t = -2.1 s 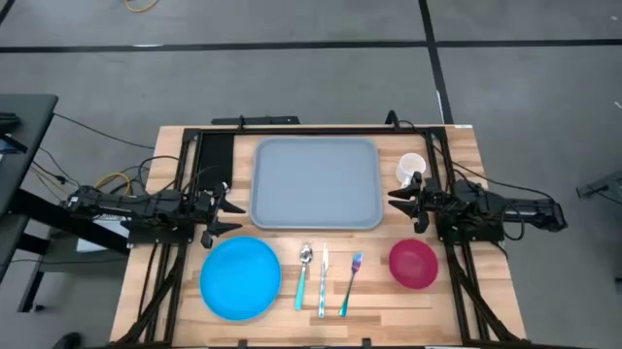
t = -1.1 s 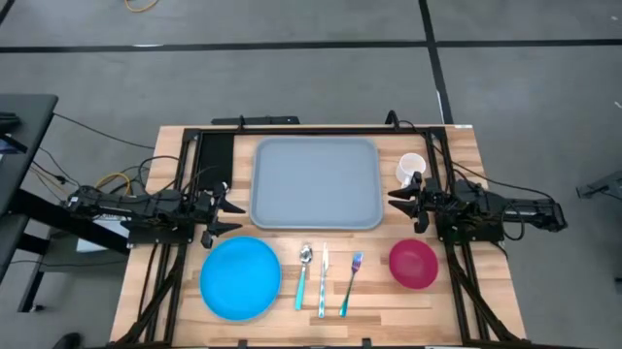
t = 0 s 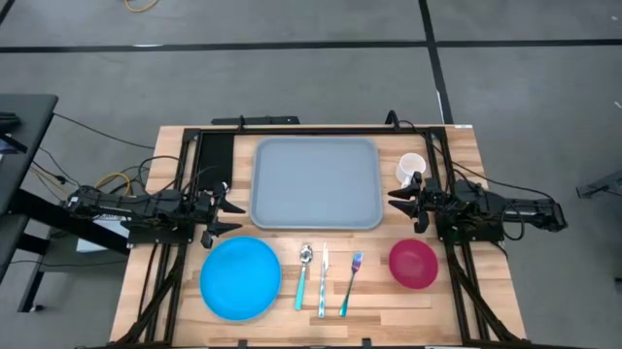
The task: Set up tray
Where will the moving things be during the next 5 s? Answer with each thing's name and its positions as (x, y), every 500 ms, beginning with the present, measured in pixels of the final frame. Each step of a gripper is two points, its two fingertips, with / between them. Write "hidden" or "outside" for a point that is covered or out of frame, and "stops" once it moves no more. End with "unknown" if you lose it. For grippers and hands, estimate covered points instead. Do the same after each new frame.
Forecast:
robot's left gripper: (246, 214)/(243, 226) (246, 214)/(243, 226) (246, 214)/(243, 226) (246, 214)/(243, 226) (246, 214)/(243, 226) (246, 214)/(243, 226) (246, 214)/(243, 226) (246, 216)/(243, 227) (241, 184)/(246, 193) (247, 196)/(249, 204) (247, 196)/(249, 204)
robot's right gripper: (388, 201)/(388, 194) (388, 201)/(388, 194) (391, 194)/(390, 188) (415, 163)/(410, 162) (396, 168)/(395, 167) (392, 151)/(398, 149) (364, 166)/(370, 165) (381, 171)/(388, 172) (391, 173)/(399, 175) (400, 180)/(408, 181) (401, 188)/(408, 190)

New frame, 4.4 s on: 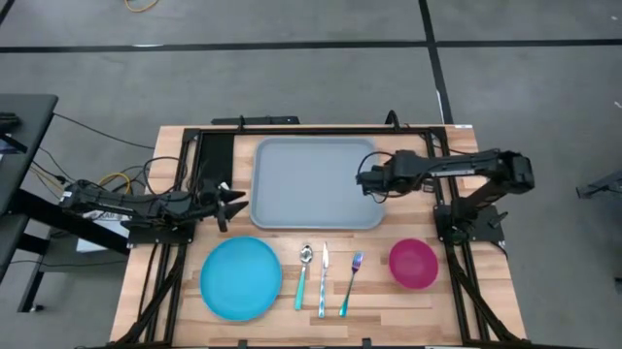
white mug: hidden (411, 169) hidden hidden hidden (396, 161) hidden hidden hidden hidden hidden
robot's left gripper: (247, 195)/(249, 203) (247, 196)/(249, 204) (246, 195)/(249, 203) (246, 195)/(249, 203) (246, 195)/(249, 203) (246, 195)/(249, 203) (246, 195)/(249, 203) (246, 195)/(249, 202) (246, 195)/(249, 203) (246, 195)/(249, 203) (244, 211)/(245, 220)
robot's right gripper: (399, 178)/(407, 179) (401, 188)/(408, 190) (401, 182)/(408, 184) (400, 181)/(406, 183) (402, 185)/(405, 185) (394, 181)/(396, 182) (368, 164)/(371, 164) (362, 166)/(364, 166) (360, 165)/(364, 165) (359, 160)/(366, 159) (335, 163)/(348, 157)

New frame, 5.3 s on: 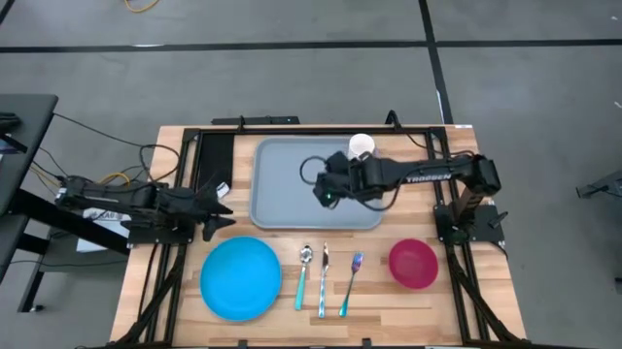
blue plate: (241, 278) (241, 278) (241, 278) (240, 277) (241, 279) (263, 263) (301, 220) (326, 198) (337, 190) stops
robot's left gripper: (234, 214)/(236, 223) (224, 231)/(227, 241) (219, 239)/(222, 249) (220, 241)/(223, 251) (219, 250)/(219, 250) (241, 235)/(241, 235) (273, 198)/(273, 198) (300, 180)/(300, 180) (308, 178)/(308, 178) (306, 174)/(306, 174) (311, 182)/(311, 182)
robot's right gripper: (329, 177)/(341, 169) (329, 219)/(335, 207) (342, 223)/(347, 212) (345, 219)/(350, 208) (344, 216)/(349, 206) (348, 213)/(352, 204) (349, 212)/(353, 203) (357, 203)/(361, 195) stops

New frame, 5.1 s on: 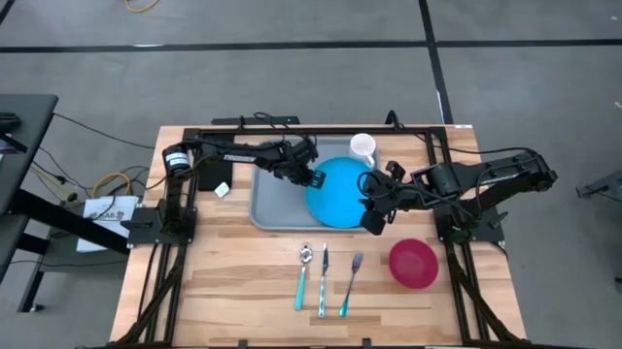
magenta bowl: (413, 264) (413, 264) (413, 264) (413, 264) (413, 264) (413, 264) (413, 264) (413, 264) (413, 262) (413, 259) (412, 243)
robot's left gripper: (311, 182)/(311, 182) (309, 181)/(311, 182) (315, 163)/(319, 165) (312, 150)/(314, 154) (286, 185)/(285, 191) (255, 198)/(255, 203) stops
robot's right gripper: (358, 201)/(362, 192) (358, 200)/(362, 192) (367, 200)/(371, 192) (391, 215)/(396, 208) (409, 237)/(415, 231) (394, 255)/(403, 253) (381, 266)/(390, 264) (385, 264)/(393, 262) (386, 263)/(389, 263) (388, 263)/(388, 263) (387, 253)/(387, 253)

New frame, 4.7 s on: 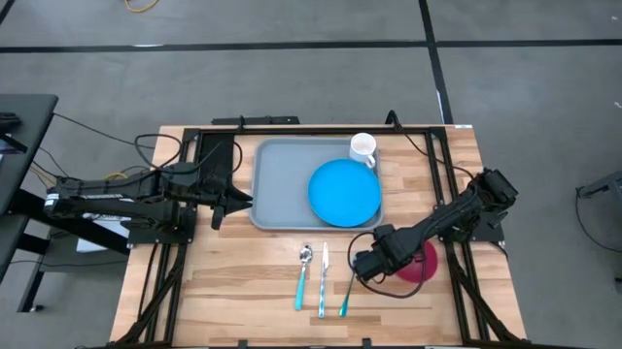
magenta bowl: (413, 259) (411, 233) (387, 197) (364, 177) (351, 182) (348, 182) (344, 184) stops
robot's left gripper: (253, 199)/(253, 204) (253, 199)/(253, 204) (254, 197)/(254, 202) (254, 193)/(254, 198) (255, 187)/(255, 191) (254, 186)/(255, 190) (254, 186)/(255, 190) (254, 186)/(255, 190) (253, 176)/(255, 179) (256, 175)/(259, 177) (253, 170)/(256, 170)
robot's right gripper: (388, 262)/(389, 262) (388, 239)/(388, 239) (364, 201)/(364, 201) (350, 182)/(350, 182) (338, 193)/(338, 193) (334, 195)/(334, 194) (333, 197)/(335, 195) (321, 187)/(323, 184) (356, 197)/(356, 194) (384, 200)/(383, 197) (419, 193)/(417, 190)

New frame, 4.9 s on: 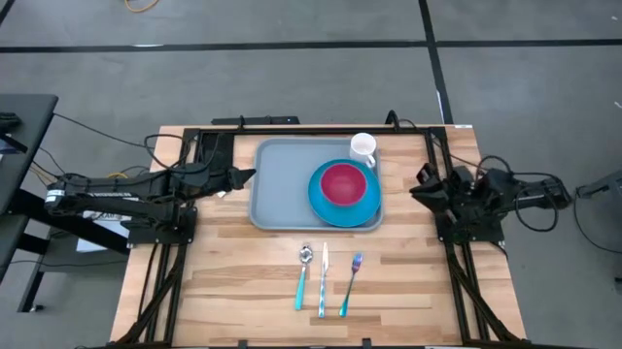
small white packet: (223, 190) (223, 190) (223, 190) hidden hidden hidden hidden hidden (223, 190) (224, 189) (239, 176)
robot's left gripper: (254, 170)/(256, 170) (253, 170)/(256, 170) (252, 172)/(255, 172) (245, 180)/(249, 181) (230, 190)/(232, 191) (220, 186)/(227, 191) (218, 183)/(227, 191) (222, 180)/(230, 188) (224, 185)/(228, 188) (226, 186)/(226, 186) (243, 170)/(243, 170)
robot's right gripper: (413, 194)/(411, 191) (417, 198)/(415, 195) (395, 207)/(394, 204) (390, 207)/(390, 206) stops

